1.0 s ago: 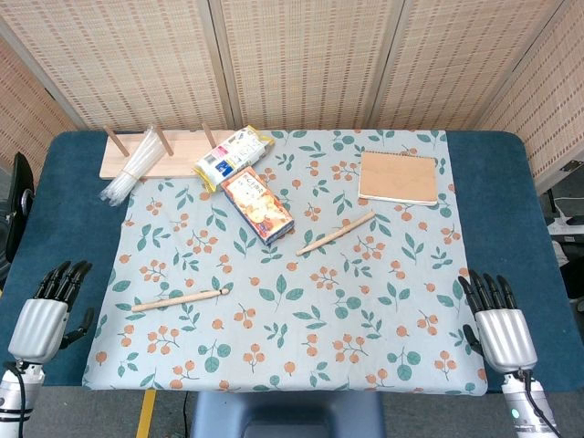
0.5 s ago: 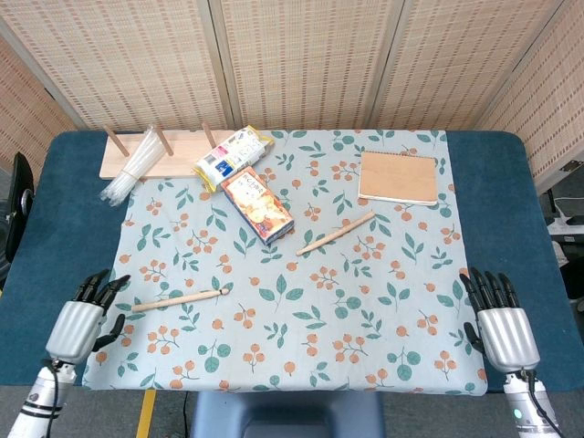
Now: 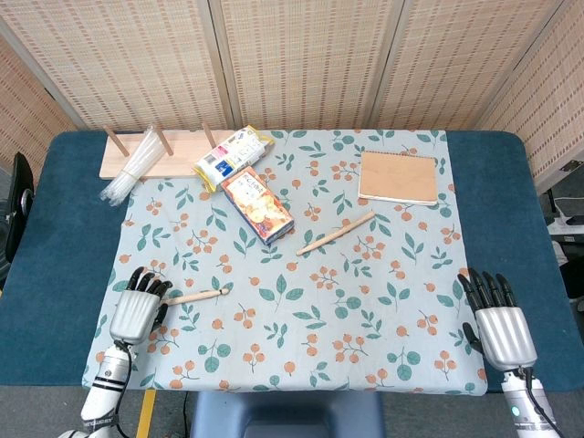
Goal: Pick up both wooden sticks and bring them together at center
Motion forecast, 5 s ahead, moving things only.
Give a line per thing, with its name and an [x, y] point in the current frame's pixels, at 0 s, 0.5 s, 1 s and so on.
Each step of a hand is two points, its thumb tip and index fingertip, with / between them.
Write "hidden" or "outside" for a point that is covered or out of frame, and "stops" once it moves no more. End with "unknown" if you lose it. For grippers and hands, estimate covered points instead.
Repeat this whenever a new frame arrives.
wooden drumstick with round tip: [181, 299] [181, 299] [180, 298] [182, 295] [169, 283] [158, 277] [155, 276] [157, 279] [153, 274] [158, 266] [192, 267]
wooden drumstick with tapered tip: [336, 234] [336, 234] [336, 234] [336, 234] [336, 234] [336, 234] [336, 234] [341, 241] [345, 240] [332, 254] [293, 277]
left robot hand: [165, 306]/[171, 284] [167, 308]/[172, 288] [167, 307]/[169, 290] [170, 305]/[172, 289] [157, 295]/[157, 279] [147, 289]/[146, 274] [144, 287]/[143, 272] [146, 290]/[145, 274] [142, 285]/[141, 270] [148, 278]/[146, 264] [180, 280]/[179, 266]
right robot hand: [464, 324]/[459, 275] [467, 322]/[463, 273] [467, 324]/[463, 275] [465, 325]/[460, 276] [426, 291]/[412, 247] [368, 253]/[359, 224] [347, 241]/[341, 219] [349, 244]/[344, 222] [355, 246]/[350, 223] [343, 262]/[338, 240] [299, 283]/[298, 265]

